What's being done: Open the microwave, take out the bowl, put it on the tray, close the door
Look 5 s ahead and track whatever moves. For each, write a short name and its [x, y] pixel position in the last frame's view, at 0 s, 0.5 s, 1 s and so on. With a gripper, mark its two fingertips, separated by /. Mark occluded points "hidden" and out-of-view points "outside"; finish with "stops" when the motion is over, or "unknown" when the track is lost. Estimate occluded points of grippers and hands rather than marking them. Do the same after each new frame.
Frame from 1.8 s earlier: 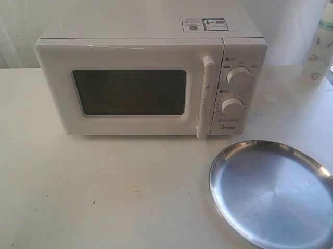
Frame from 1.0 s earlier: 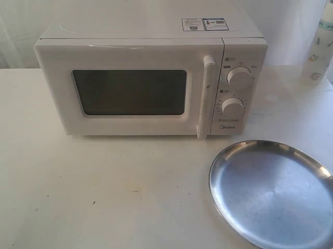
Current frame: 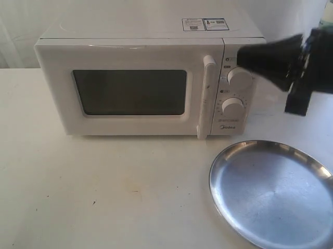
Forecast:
white microwave door: [132, 88] [132, 88] [132, 88] [132, 88] [132, 88] [132, 88] [132, 88] [132, 88] [131, 96] [131, 100] [130, 102]
black robot gripper: [238, 59]/[239, 53] [222, 110]/[223, 106] [218, 118]/[218, 113] [213, 118]/[224, 100] [203, 127]/[214, 105] [193, 127]/[206, 105] [185, 119]/[200, 99] [190, 113]/[200, 99] [186, 128]/[191, 117] [183, 138]/[186, 128] [186, 152]/[190, 139]

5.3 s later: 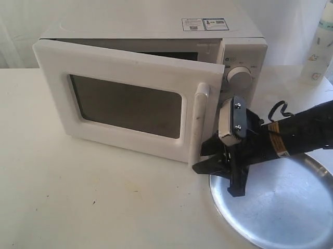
white microwave door: [130, 103] [131, 100] [131, 100] [98, 116] [57, 135] [30, 146] stops
cream bowl with floral pattern: hidden hidden hidden hidden hidden [140, 86] [139, 85] hidden [151, 84] [200, 113] [250, 142]
black robot gripper: [193, 168]/[200, 151] [239, 112]/[244, 106] [230, 85]/[233, 81] [197, 82]/[205, 73] [162, 83]/[176, 69] [140, 92]/[160, 71] [127, 113]/[147, 92] [114, 94]/[131, 80] [133, 94]/[139, 86] [178, 121]/[184, 114] [223, 149]/[229, 142]

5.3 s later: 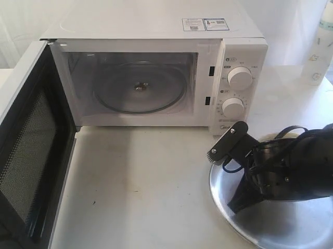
white microwave door: [32, 146] [32, 146] [32, 146] [74, 134] [129, 95] [132, 88] stops
black robot gripper: [250, 165]/[257, 159] outside outside outside [88, 90]/[94, 83] [132, 70]/[138, 63] [187, 60]/[193, 53] [269, 75]/[275, 68] outside [314, 44]/[320, 36] [312, 43]/[318, 36]

